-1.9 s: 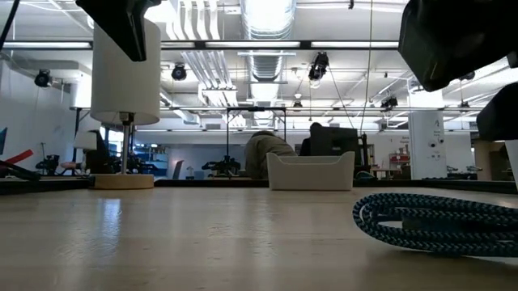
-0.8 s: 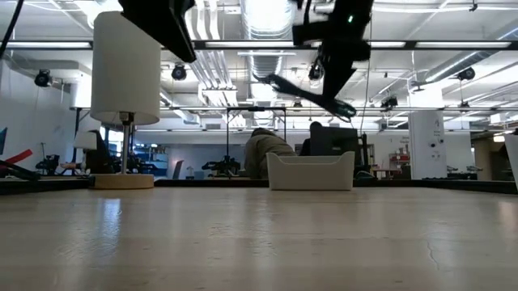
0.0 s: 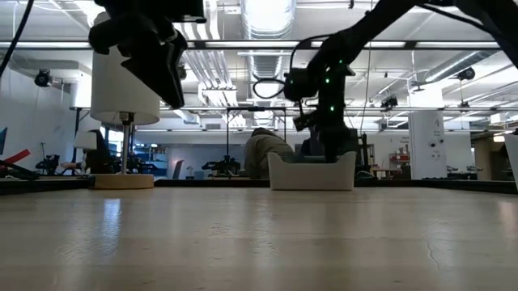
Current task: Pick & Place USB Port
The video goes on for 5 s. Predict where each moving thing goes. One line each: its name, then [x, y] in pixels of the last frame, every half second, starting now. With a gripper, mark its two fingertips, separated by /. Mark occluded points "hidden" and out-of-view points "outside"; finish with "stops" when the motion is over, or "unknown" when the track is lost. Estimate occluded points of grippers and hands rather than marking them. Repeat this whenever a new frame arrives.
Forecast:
robot's left gripper: [181, 102]/[179, 104] [181, 108]/[179, 110] [184, 104]/[182, 107] [180, 41]/[180, 40] [157, 26]/[158, 23] [145, 30]/[143, 25] [137, 47]/[136, 43] [127, 49]/[124, 45] [125, 56]/[122, 52] [128, 66]/[126, 63] [129, 79]/[128, 76]
robot's right gripper: [328, 164]/[328, 164] [330, 174]/[330, 173] [330, 155]/[330, 153] [327, 85]/[328, 85] [349, 63]/[348, 66] [361, 57]/[360, 61] [366, 60]/[364, 63] [379, 57]/[377, 59] [391, 68]/[388, 71] [404, 60]/[400, 63] [406, 68]/[402, 71]

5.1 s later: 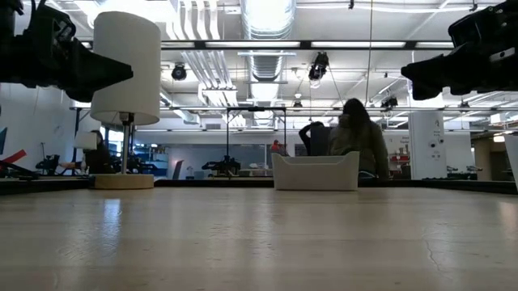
robot's right gripper: [406, 69]/[402, 71] [407, 77]/[403, 78] [410, 94]/[406, 96] stops

